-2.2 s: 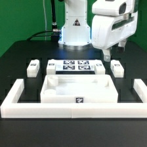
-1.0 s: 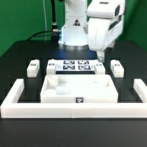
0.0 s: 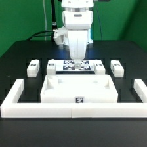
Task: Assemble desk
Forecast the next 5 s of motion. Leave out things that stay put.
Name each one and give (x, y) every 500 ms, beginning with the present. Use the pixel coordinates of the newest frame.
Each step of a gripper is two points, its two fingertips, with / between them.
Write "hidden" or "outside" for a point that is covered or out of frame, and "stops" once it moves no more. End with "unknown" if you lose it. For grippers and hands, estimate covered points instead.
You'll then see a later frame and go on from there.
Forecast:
white desk tabletop: (79, 89) (79, 89) (79, 89) (78, 90) (78, 90) (78, 90) (91, 92) (105, 94) stops
gripper: (77, 67)/(77, 59) (77, 70)/(76, 63) (78, 82)/(77, 73) (80, 82)/(80, 75) (80, 79)/(80, 78) (80, 79)/(80, 78) (95, 82)/(95, 81) (104, 83)/(104, 82) (104, 83)/(104, 82) (105, 87)/(102, 78) (105, 87)/(102, 78)

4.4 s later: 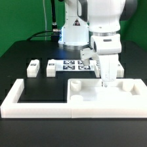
gripper: (105, 86)/(103, 79) (105, 87)/(102, 78) (105, 86)/(103, 77) (115, 68)/(122, 62) (113, 68)/(125, 63) (113, 68)/(131, 64) (112, 65)/(131, 63) (112, 66)/(130, 64) (112, 69)/(130, 66) (113, 71)/(131, 69) (113, 72)/(129, 69)

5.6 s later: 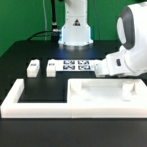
white desk leg with tags: (119, 68) (119, 66) (119, 53) (122, 41) (124, 45) (131, 54) (137, 63) (140, 69) (142, 73) stops
gripper: (117, 71)/(125, 70) (117, 65)/(125, 64) (117, 55)/(126, 53) (118, 42)/(127, 40) (121, 38)/(130, 36) (132, 43)/(143, 42) (132, 53)/(142, 52) (135, 57)/(145, 55) (139, 61)/outside (139, 62)/outside (136, 61)/(146, 60)

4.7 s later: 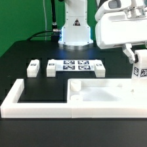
white desk leg with tags: (141, 73) (141, 73) (141, 77) (141, 78) (141, 78) (141, 78) (141, 78) (141, 78) (142, 78) (141, 78) (139, 78)
gripper: (137, 61)/outside (137, 61)/outside (137, 66)/outside (136, 66)/outside (132, 67)/outside (130, 64)/outside (136, 66)/outside (133, 69)/outside (137, 67)/outside (136, 67)/outside (136, 66)/(146, 68)

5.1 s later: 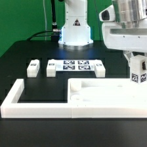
gripper: (135, 66)/(145, 68) (141, 66)/(144, 68) (136, 64)/outside (133, 66)/outside (129, 69)/outside (135, 69)/outside (137, 68)/(146, 70) (138, 68)/(144, 70) (133, 67)/outside (131, 67)/outside (139, 67)/outside

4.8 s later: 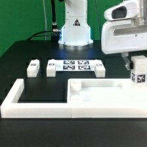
white desk leg with tags: (139, 79) (142, 78) (142, 79) (141, 79) (141, 79) (141, 79) (141, 79) (140, 80) (141, 80) stops
gripper: (132, 68)/outside (137, 67)/outside (137, 67)/(144, 69) (137, 66)/outside (131, 67)/outside (129, 70)/outside (134, 69)/outside (135, 68)/(146, 69) (137, 67)/(145, 70) (142, 67)/(146, 71) (137, 67)/outside

